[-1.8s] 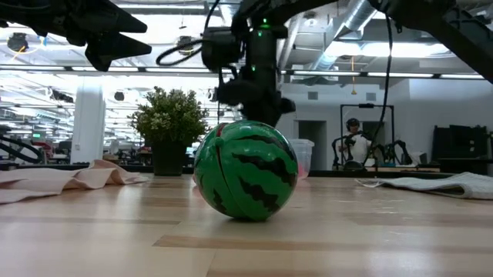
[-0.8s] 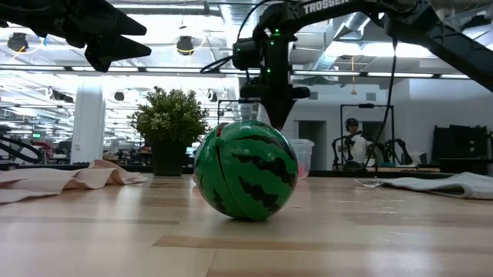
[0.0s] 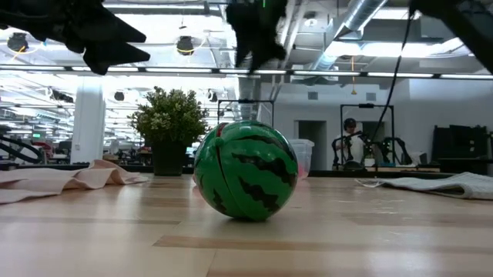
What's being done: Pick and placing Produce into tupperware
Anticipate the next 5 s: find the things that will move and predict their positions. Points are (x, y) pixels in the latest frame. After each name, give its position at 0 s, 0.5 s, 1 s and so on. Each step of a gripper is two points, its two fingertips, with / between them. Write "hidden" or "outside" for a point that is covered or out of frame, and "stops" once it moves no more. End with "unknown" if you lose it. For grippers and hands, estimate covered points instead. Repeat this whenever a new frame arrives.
bright pink toy fruit: (205, 176) (205, 176) (205, 176) (205, 176) (205, 176) (205, 176) (205, 176) (205, 176) hidden (262, 113) (268, 104)
robot's left gripper: (150, 56)/(145, 41) (147, 66)/(143, 51) (146, 70)/(145, 58) (146, 84)/(151, 78) (173, 114)/(181, 110) (188, 142)/(194, 139) (203, 170)/(210, 171) (206, 175)/(210, 176) (222, 161)/(224, 161) (265, 115)/(268, 113) (268, 97)/(270, 94)
robot's right gripper: (237, 72)/(249, 81) outside outside outside/(289, 27) outside/(336, 40) outside/(367, 35) outside/(370, 35) outside/(370, 39) outside/(370, 39) outside/(376, 15) outside/(346, 23)

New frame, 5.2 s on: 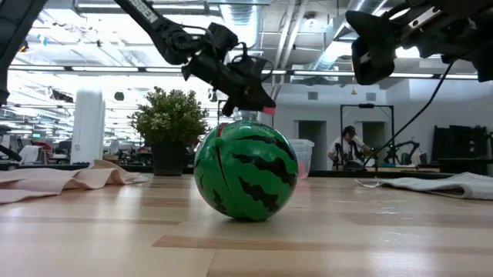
robot's left gripper: (269, 109)/(272, 106) (256, 110)/(264, 105) (231, 84)/(241, 82) (207, 118)/(217, 115) (206, 152)/(216, 151) (208, 177)/(218, 177) (212, 175)/(222, 175) (222, 172)/(231, 171) (223, 186)/(233, 186) (231, 184)/(236, 184) (243, 157)/(247, 155)
robot's right gripper: outside/(349, 16) outside/(351, 23) outside/(375, 1) outside outside/(371, 1) outside/(371, 2) outside/(372, 3) outside/(372, 4) outside/(372, 8) outside/(371, 13) outside/(373, 14)

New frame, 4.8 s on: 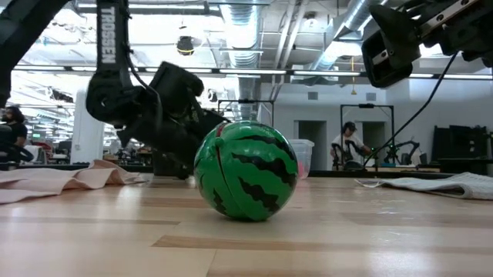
robot's left gripper: (238, 179)/(243, 178) (248, 115)/(253, 112) (257, 102)/(262, 100) (260, 117)/(266, 114) (261, 121)/(275, 110) (245, 74)/(252, 53) (206, 56)/(214, 25) (181, 76)/(200, 40) (198, 78)/(225, 33) (195, 69)/outside (189, 110)/(263, 46)
robot's right gripper: outside/(373, 12) outside/(373, 14) outside/(370, 18) outside/(367, 19) outside/(367, 22) outside/(379, 17) outside/(359, 49) (380, 46)/(348, 84) (376, 55)/(346, 91) (377, 59)/(347, 94) (377, 60)/(347, 95)

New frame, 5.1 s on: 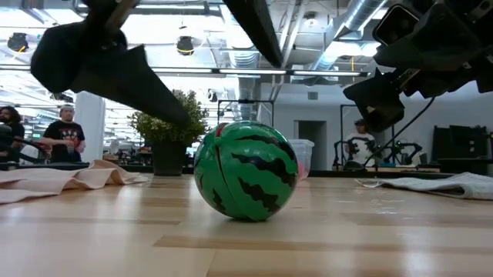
green toy watermelon: (246, 171) (246, 171) (237, 170) (217, 169) (215, 144) (233, 84) (251, 24) hidden hidden hidden (278, 102)
robot's left gripper: (190, 117)/(270, 62) (196, 152)/(289, 121) (203, 164)/(298, 135) (199, 199)/(283, 188) (194, 197)/(256, 192) (239, 103)/(281, 102) (254, 16)/(287, 4) outside outside (297, 64)/(311, 47) (281, 105)/(295, 94)
robot's right gripper: (377, 60)/(347, 95) (377, 61)/(347, 96) (377, 61)/(347, 96) (378, 65)/(348, 99) (379, 68)/(349, 101) (379, 68)/(349, 101) (379, 69)/(349, 102) (379, 70)/(349, 103) (381, 76)/(351, 108) stops

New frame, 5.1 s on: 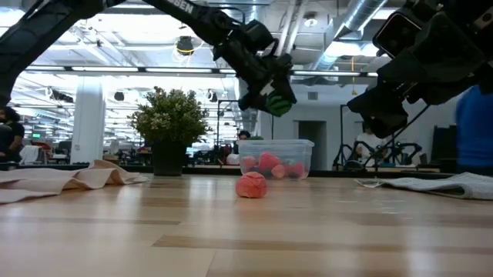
green toy watermelon: (278, 102) (285, 131) (292, 159) (292, 159) (292, 159) (292, 159) (292, 159) (292, 159) hidden hidden hidden
robot's left gripper: (279, 112)/(292, 101) (287, 106)/(301, 86) (319, 9)/outside outside outside outside outside outside outside outside outside
robot's right gripper: (381, 75)/(351, 107) (381, 76)/(351, 108) (381, 81)/(352, 112) (381, 81)/(352, 112) (382, 81)/(352, 112) (367, 82)/(342, 110) (292, 63)/(293, 85) (267, 120)/(273, 135) (249, 177)/(256, 185) (231, 202)/(241, 204) (240, 199)/(243, 200)

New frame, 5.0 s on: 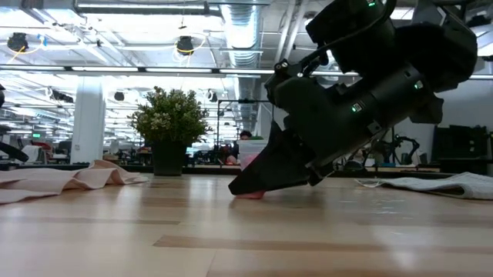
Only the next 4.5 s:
wrinkled round pink fruit: (250, 185) (253, 109) (273, 117) (273, 135) (268, 155) (266, 163) stops
robot's left gripper: outside outside outside outside outside outside outside outside outside (161, 16)/outside
robot's right gripper: (240, 199)/(243, 200) (239, 115)/(243, 119) (263, 117)/(268, 119) (270, 124)/(276, 128) (263, 120)/(280, 130) (244, 94)/(256, 113) outside outside outside outside/(352, 22)

